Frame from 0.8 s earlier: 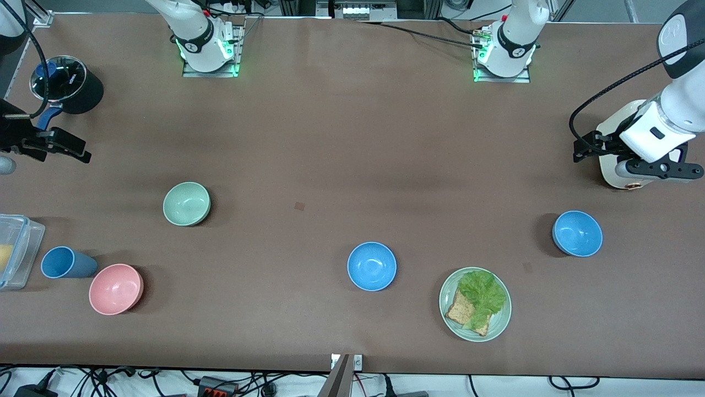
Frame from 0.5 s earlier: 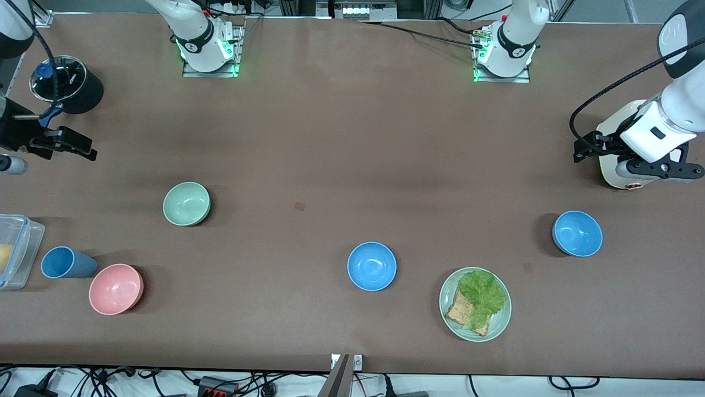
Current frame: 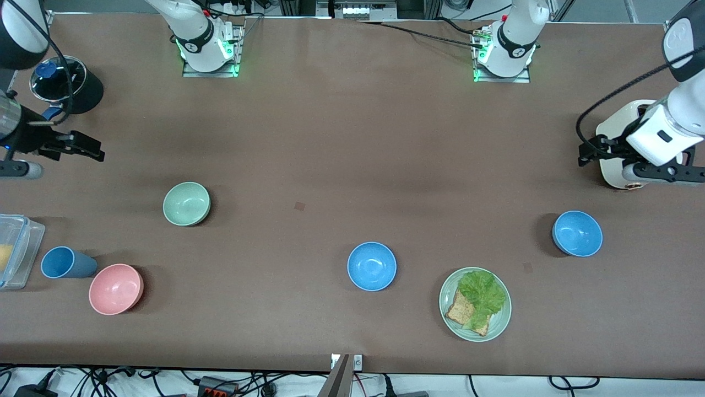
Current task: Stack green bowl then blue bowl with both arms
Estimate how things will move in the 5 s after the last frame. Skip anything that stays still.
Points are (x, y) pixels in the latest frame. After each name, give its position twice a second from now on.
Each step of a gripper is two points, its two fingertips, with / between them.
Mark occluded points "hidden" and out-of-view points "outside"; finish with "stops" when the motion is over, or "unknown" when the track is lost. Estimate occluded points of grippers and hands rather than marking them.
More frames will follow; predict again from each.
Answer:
green bowl: (186, 204) (186, 204) (195, 201) (233, 187) (272, 174) (317, 162) (355, 157) stops
blue bowl: (577, 234) (577, 234) (577, 234) (577, 234) (576, 234) (574, 233) (567, 224) (553, 203) (494, 167) (408, 149) (365, 159)
robot's left gripper: (581, 164)/(621, 167) (602, 200)/(639, 198) (600, 243)/(634, 242) (593, 252)/(625, 252) (587, 249)/(618, 248) (581, 238)/(601, 239) (583, 233)/(585, 233) (572, 211)/(574, 212) (524, 165)/(525, 166) (411, 141)/(413, 141) (386, 158)/(388, 157)
robot's right gripper: (61, 157)/(102, 158) (123, 193)/(156, 192) (157, 198)/(183, 197) (170, 196)/(174, 196) (200, 190)/(202, 190) (297, 166)/(299, 165) (338, 158)/(339, 158) (339, 163)/(355, 163) (278, 189)/(313, 193) (217, 197)/(252, 207) (137, 205)/(172, 214)

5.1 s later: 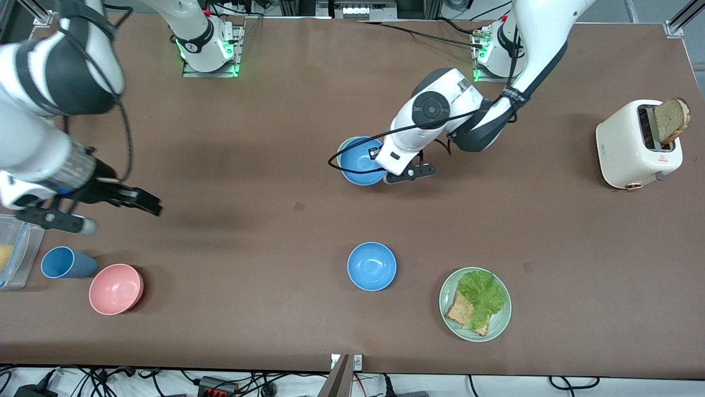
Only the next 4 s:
robot's left gripper: (385, 158)/(386, 158) (381, 154)/(382, 154) (378, 150)/(379, 150) (378, 155)/(388, 153) (403, 171)/(417, 168) (429, 186)/(444, 185) (473, 198)/(498, 202) (558, 189)/(599, 193) (551, 171)/(593, 177)
robot's right gripper: (124, 203)/(160, 212) (50, 179)/(93, 182) (42, 163)/(85, 166) (52, 148)/(94, 151) (55, 145)/(97, 146) stops

